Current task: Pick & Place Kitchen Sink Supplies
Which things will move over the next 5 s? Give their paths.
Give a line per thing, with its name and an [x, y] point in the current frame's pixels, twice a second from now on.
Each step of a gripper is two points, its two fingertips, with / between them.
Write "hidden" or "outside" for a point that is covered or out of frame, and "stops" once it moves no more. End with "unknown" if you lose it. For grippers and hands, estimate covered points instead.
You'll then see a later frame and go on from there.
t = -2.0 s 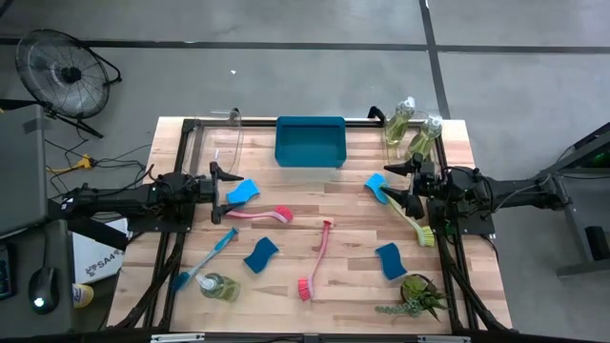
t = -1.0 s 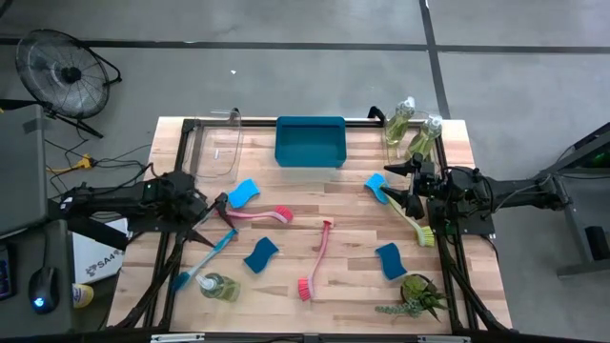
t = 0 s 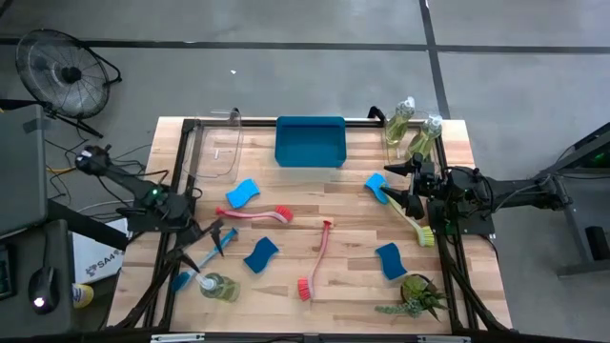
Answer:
spray bottle with yellow-green liquid: [219, 287] [219, 287] [222, 287] [228, 287] [236, 287] [243, 281] [246, 275] [249, 269] [257, 267] [268, 273] [273, 272]
dark blue sponge: [261, 254] [261, 254] [261, 254] [261, 254] [261, 254] [261, 254] [262, 250] [263, 246] [265, 241] stops
robot's left gripper: [222, 259]/[199, 274] [227, 270]/[204, 286] [235, 279]/[213, 296] [243, 283]/[223, 300] [250, 278]/[233, 298] [254, 275]/[238, 295] [255, 274]/[239, 294] [259, 263]/[249, 283] [273, 262]/[261, 286] [278, 267]/[269, 288] [277, 268]/[271, 284]

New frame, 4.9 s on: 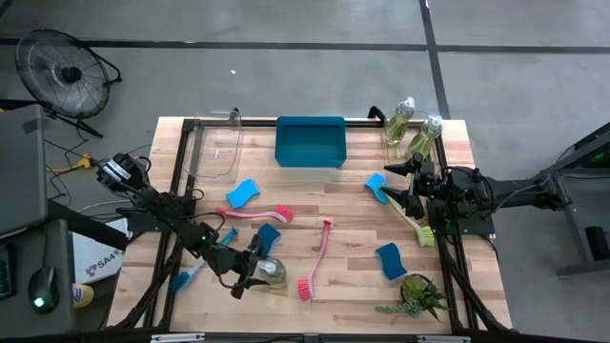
spray bottle with yellow-green liquid: [273, 272] [274, 272] [275, 272] [279, 270] [292, 257] [305, 243] [313, 224] [320, 199] [323, 185] stops
robot's left gripper: [277, 268]/[271, 285] [278, 267]/[272, 283] [280, 270]/[275, 284] [282, 267]/[278, 281] [292, 261]/[289, 275] [307, 243]/[303, 258] [320, 213]/[318, 227] [322, 191]/[320, 205] [325, 184]/[324, 197] stops
robot's right gripper: [380, 188]/[383, 169] [380, 188]/[383, 169] [380, 188]/[383, 169] [380, 188]/[383, 169] [380, 188]/[383, 169] [380, 188]/[383, 169] [380, 188]/[383, 169] [381, 189]/[382, 173] [381, 185]/[383, 168] [380, 186]/[383, 168] [367, 190]/[369, 171]

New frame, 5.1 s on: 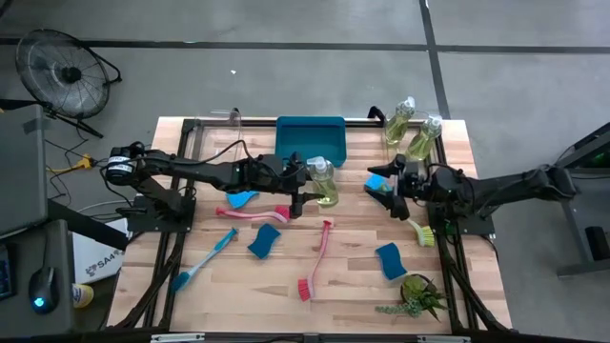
spray bottle with yellow-green liquid: [324, 182] [324, 186] [324, 186] [324, 187] [324, 188] [324, 188] [324, 189] [324, 188] [325, 180] [327, 166] [347, 145]
robot's left gripper: [324, 180]/[325, 194] [325, 184]/[325, 197] [325, 184]/[324, 198] [325, 185]/[324, 198] [325, 185]/[324, 198] [325, 185]/[324, 199] [325, 185]/[324, 201] [325, 184]/[324, 202] [322, 179]/[322, 197] [307, 161]/[308, 180] [286, 144]/[289, 163]
robot's right gripper: [365, 189]/[366, 170] [361, 190]/[359, 171] [360, 188]/[359, 170] [335, 191]/[337, 168] [317, 196]/[318, 172] [315, 191]/[317, 171] [315, 191]/[317, 171] [315, 189]/[317, 170] [316, 178]/[321, 161] [319, 165]/[328, 150] [337, 140]/[351, 129]

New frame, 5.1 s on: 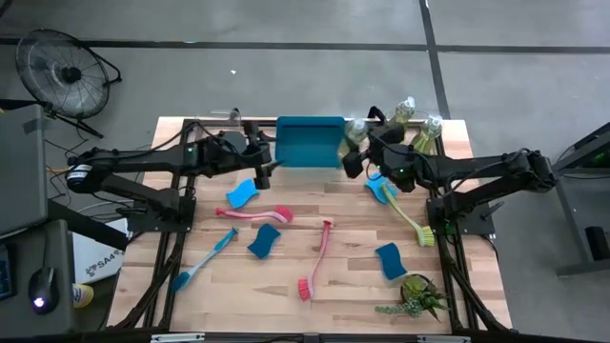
spray bottle with yellow-green liquid: [352, 141] [383, 131] [393, 129] [400, 133] [404, 142] [403, 145] [405, 147] [406, 149] [410, 151] [414, 154] [415, 155]
robot's left gripper: [281, 139]/[285, 158] [270, 131]/[274, 150] [271, 132]/[275, 151] [271, 132]/[275, 151] [271, 132]/[275, 151] [271, 132]/[275, 151] [271, 133]/[275, 152] [272, 135]/[276, 154] stops
robot's right gripper: [346, 134]/[361, 124] [375, 127]/[393, 122] [391, 124]/[410, 121] [398, 127]/[417, 126] [397, 136]/[415, 135] [396, 138]/[414, 137] [392, 142]/[410, 140] [391, 147]/[410, 144] [403, 148]/[423, 145] [408, 151]/[428, 149] [415, 160]/[435, 160]

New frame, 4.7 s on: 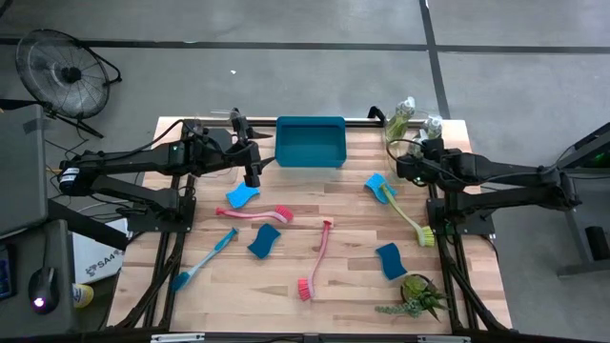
robot's right gripper: [408, 154]/[428, 151] [413, 164]/[433, 164] [405, 177]/[424, 175] [400, 190]/[416, 184] [393, 204]/[408, 195] [392, 216]/[407, 206] [395, 222]/[410, 211] [394, 221]/[409, 210] [393, 223]/[407, 211] [395, 225]/[408, 214] [397, 225]/[406, 217]

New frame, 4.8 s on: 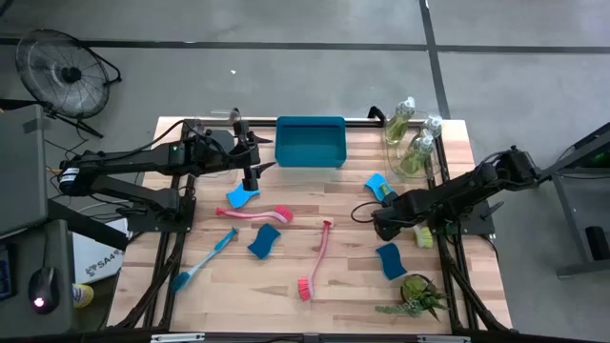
green dish brush: [408, 219] [406, 221] [404, 222] [404, 220] [403, 214] [369, 187] [327, 156] [314, 158] stops
robot's left gripper: [272, 141]/[275, 161] [272, 142]/[275, 161] [272, 142]/[275, 161] [272, 142]/[275, 161] [272, 142]/[275, 161] [278, 145]/[280, 164] [303, 148]/[303, 170] [316, 148]/[313, 168] [316, 143]/[313, 164] [318, 144]/[316, 163] [317, 151]/[316, 159]
robot's right gripper: [396, 225]/[407, 216] [398, 225]/[406, 218] [400, 224]/[404, 221] [401, 221]/[403, 219] [402, 216]/[404, 214] [373, 189]/[375, 186] [332, 171]/[334, 167] [320, 162]/[321, 159] stops

